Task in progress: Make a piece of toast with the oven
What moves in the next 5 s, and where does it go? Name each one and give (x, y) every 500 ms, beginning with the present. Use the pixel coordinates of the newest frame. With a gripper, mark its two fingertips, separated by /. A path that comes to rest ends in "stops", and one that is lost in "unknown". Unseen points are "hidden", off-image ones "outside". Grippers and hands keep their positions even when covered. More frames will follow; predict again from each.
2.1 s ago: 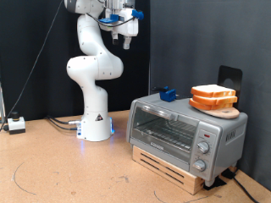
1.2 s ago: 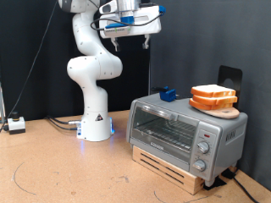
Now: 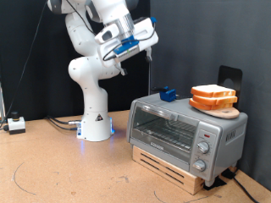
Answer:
glass oven door with grey handle: (162, 133) (162, 133) (162, 133) (162, 133) (162, 133) (160, 135) (158, 137) (156, 139) (152, 145) (147, 153) (144, 160)
gripper: (127, 73)/(147, 62) (129, 78)/(148, 66) (130, 79)/(146, 66) (132, 94)/(148, 82) (134, 110)/(151, 99) (136, 118)/(153, 107) (133, 120)/(149, 108) (121, 124)/(140, 114) (108, 138)/(130, 130) (102, 151)/(125, 142) (95, 164)/(119, 157)

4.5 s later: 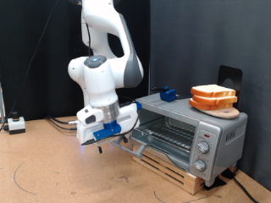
glass oven door with grey handle: (147, 153) (144, 160) (142, 167) stops
gripper: (102, 151)/(125, 142) (95, 164)/(119, 157) (87, 179)/(112, 172) (81, 183)/(105, 174) (86, 163)/(107, 148) (84, 141)/(102, 123) (83, 130)/(100, 111) (104, 111)/(108, 90) (113, 101)/(113, 82) (133, 82)/(120, 71) (145, 71)/(128, 65)

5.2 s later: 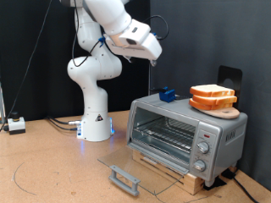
spatula with blue grip block: (167, 94) (167, 94) (167, 94) (167, 94) (167, 94) (167, 94) (167, 94) (167, 94) (167, 94) (169, 87) (166, 80)
gripper: (152, 64)/(135, 61) (161, 59)/(143, 57) (162, 61)/(146, 58) (164, 67)/(148, 62) (169, 83)/(153, 78) (172, 92)/(157, 86) (174, 96)/(159, 90) (175, 97)/(160, 92) (172, 97)/(163, 94) (172, 89)/(164, 87) (170, 80)/(162, 78)

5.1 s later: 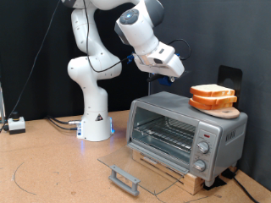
spatula with blue grip block: (166, 79) (157, 78) (154, 78) (145, 79) (137, 79) (138, 80) (137, 79) (137, 78) (142, 81) (149, 85) (159, 87)
gripper: (170, 80)/(162, 79) (162, 80)/(154, 81) (160, 79)/(150, 81) (147, 80)/(138, 82) (141, 82)/(133, 82) (139, 83)/(134, 82) (137, 81)/(134, 77) (134, 82)/(131, 78) (139, 84)/(135, 81) (151, 88)/(145, 85) (159, 90)/(153, 87)

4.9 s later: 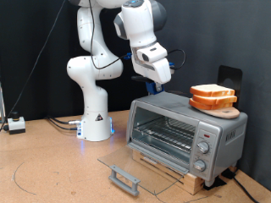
spatula with blue grip block: (157, 87) (164, 87) (171, 88) (178, 88) (185, 89) (193, 90) (196, 91) (195, 91) (193, 91) (193, 91) (196, 92)
slice of bread: (213, 91) (213, 91) (214, 91) (215, 91) (216, 91) (217, 90) (219, 90) (219, 91) (218, 91) (219, 91) (222, 90)
gripper: (158, 90)/(152, 87) (165, 90)/(159, 87) (168, 86)/(162, 84) (175, 89)/(169, 86) (185, 92)/(178, 89) (193, 92)/(186, 89) (196, 93)/(189, 90) (196, 94)/(189, 91) (194, 93)/(187, 90) (192, 93)/(185, 89) (195, 95)/(189, 91)

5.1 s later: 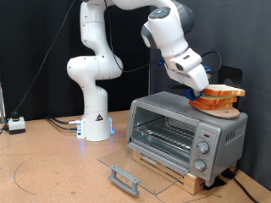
spatula with blue grip block: (196, 92) (198, 91) (191, 89) (180, 86) (168, 85) (149, 86) (132, 88) (111, 95) (96, 103) (93, 111) (94, 123)
slice of bread: (222, 90) (223, 87) (218, 84) (207, 82) (196, 80) (178, 80) (161, 83) (139, 90) (125, 98) (122, 106) (122, 118)
gripper: (195, 95)/(189, 92) (197, 94)/(191, 91) (193, 93)/(187, 90) (180, 89)/(174, 86) (172, 88)/(166, 85) (148, 89)/(142, 86) (137, 91)/(131, 87) (110, 98)/(105, 95) (94, 107)/(90, 103) (93, 113)/(89, 109) (94, 126)/(89, 122)

